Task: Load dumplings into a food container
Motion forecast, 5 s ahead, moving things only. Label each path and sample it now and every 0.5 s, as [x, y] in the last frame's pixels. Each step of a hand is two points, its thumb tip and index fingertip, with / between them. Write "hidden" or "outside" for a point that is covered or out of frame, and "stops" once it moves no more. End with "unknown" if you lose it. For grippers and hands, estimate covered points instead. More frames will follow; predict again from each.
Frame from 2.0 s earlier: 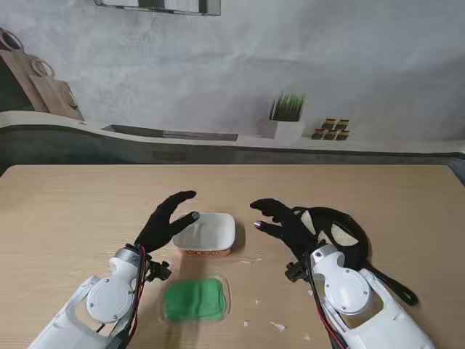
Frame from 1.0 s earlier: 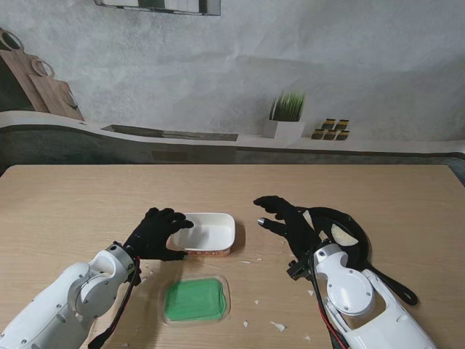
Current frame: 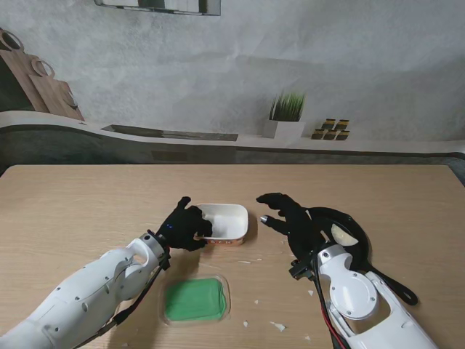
white and orange food container: [219, 224] [223, 225] [234, 230] stops
left robot hand: [204, 242]/[209, 234] [220, 246]/[224, 237] [232, 249]/[235, 241] [226, 238]/[232, 203] [194, 224]/[190, 193] [194, 227]/[189, 199] stops
right robot hand: [262, 218]/[257, 199] [262, 217]/[259, 198] [263, 217]/[259, 198] [263, 217]/[259, 198] [265, 220]/[262, 201] [288, 229]/[288, 208] [325, 247]/[328, 225] [325, 252]/[328, 228] [322, 250]/[322, 230] [321, 249]/[319, 230] [322, 248]/[318, 231]

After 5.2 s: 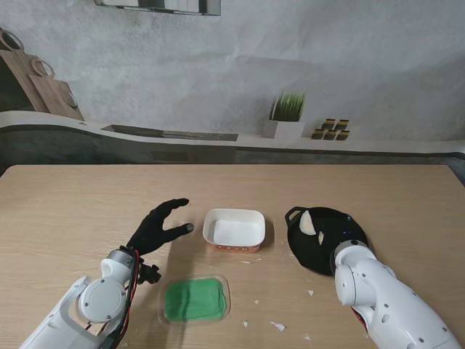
pale dumpling: [325, 244] [325, 244] hidden hidden hidden hidden hidden [259, 222] [257, 226] [252, 228] [248, 227]
left robot hand: [192, 227]/[187, 201] [191, 226]/[187, 201] [191, 226]/[187, 201] [191, 226]/[186, 200] [190, 225]/[185, 200] [187, 222]/[182, 198] [182, 219]/[177, 195] [181, 218]/[175, 193] stops
right robot hand: [323, 248]/[318, 232] [323, 247]/[318, 234] [324, 247]/[320, 235] [331, 245]/[325, 234] [328, 237]/[323, 227] [306, 226]/[300, 215] [265, 216]/[259, 206] [254, 220]/[250, 211] [251, 223]/[248, 214] [248, 227]/[244, 218] [247, 223]/[245, 208]

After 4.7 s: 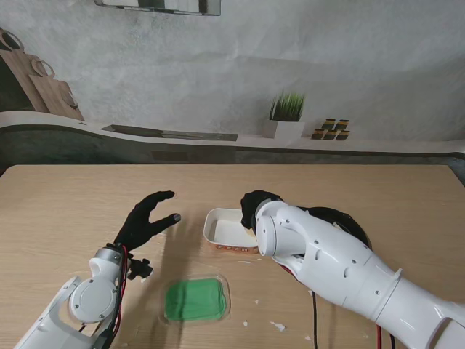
right robot hand: [247, 228]/[243, 220] [247, 220]/[246, 199] [304, 225]/[302, 205] [336, 236]/[336, 214] [339, 241]/[338, 220] [337, 243]/[336, 222] [335, 243]/[334, 224] [334, 242]/[333, 226] [333, 241]/[331, 226] [333, 240]/[331, 226] [334, 237]/[330, 223]

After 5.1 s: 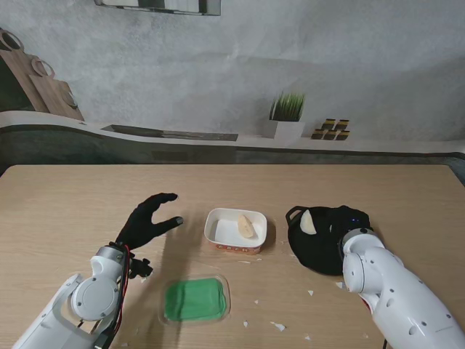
pale dumpling: [339, 232] [330, 219] [280, 207] [251, 212] hidden [254, 230] stops
left robot hand: [182, 220]/[177, 196] [180, 219]/[175, 194] [177, 217]/[171, 192] [173, 216]/[167, 192] [172, 215]/[166, 191] [173, 215]/[166, 191] [174, 215]/[168, 192] [179, 218]/[173, 193] [187, 221]/[182, 197] [193, 223]/[189, 200] [194, 224]/[190, 201]
right robot hand: [334, 236]/[329, 222] [328, 223]/[320, 209] [278, 212]/[270, 200] [248, 215]/[241, 205] [248, 220]/[242, 209] [247, 223]/[243, 212] [258, 222]/[251, 208] [296, 222]/[278, 204] [313, 227]/[301, 207] [317, 232]/[313, 212] [306, 238]/[310, 219]

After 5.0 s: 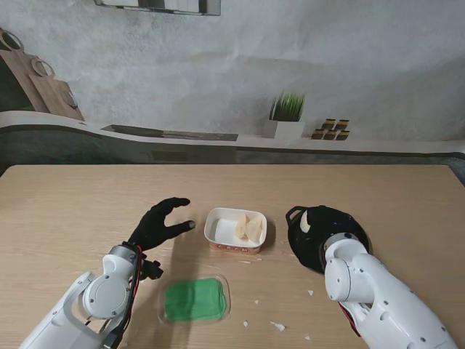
pale dumpling: [307, 223] [307, 223] [307, 223] [306, 224] [306, 225] [305, 226] [306, 226] [309, 226] [316, 222] hidden [337, 228]
left robot hand: [194, 224]/[190, 201] [193, 226]/[189, 203] [195, 227]/[190, 204] [193, 226]/[188, 203] [192, 226]/[187, 203] [190, 225]/[186, 202] [190, 225]/[185, 202] [189, 225]/[184, 202] [187, 225]/[183, 202] stops
right robot hand: [306, 238]/[310, 219] [303, 237]/[312, 216] [299, 235]/[312, 214] [301, 235]/[308, 214] [302, 235]/[304, 215] [302, 235]/[302, 216] [305, 233]/[303, 217] [311, 232]/[310, 217] [318, 226]/[316, 211] [314, 218]/[308, 202] [330, 228]/[317, 207]

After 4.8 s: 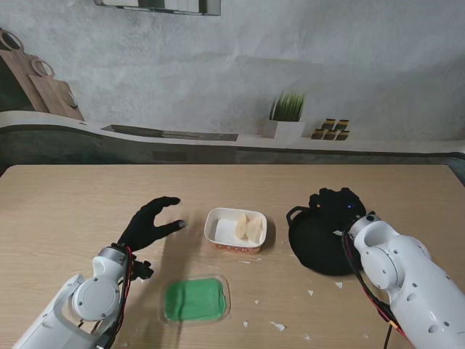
pale dumpling: [337, 228] [336, 229] [337, 229] [337, 228] hidden hidden hidden [327, 231] [329, 232] hidden hidden
right robot hand: [325, 225]/[312, 205] [339, 234]/[328, 210] [337, 234]/[327, 213] [335, 235]/[326, 216] [334, 235]/[325, 218] [333, 235]/[325, 219] [331, 235]/[321, 219] [329, 235]/[316, 217] [330, 238]/[318, 215] [328, 239]/[318, 217] [325, 240]/[318, 221]

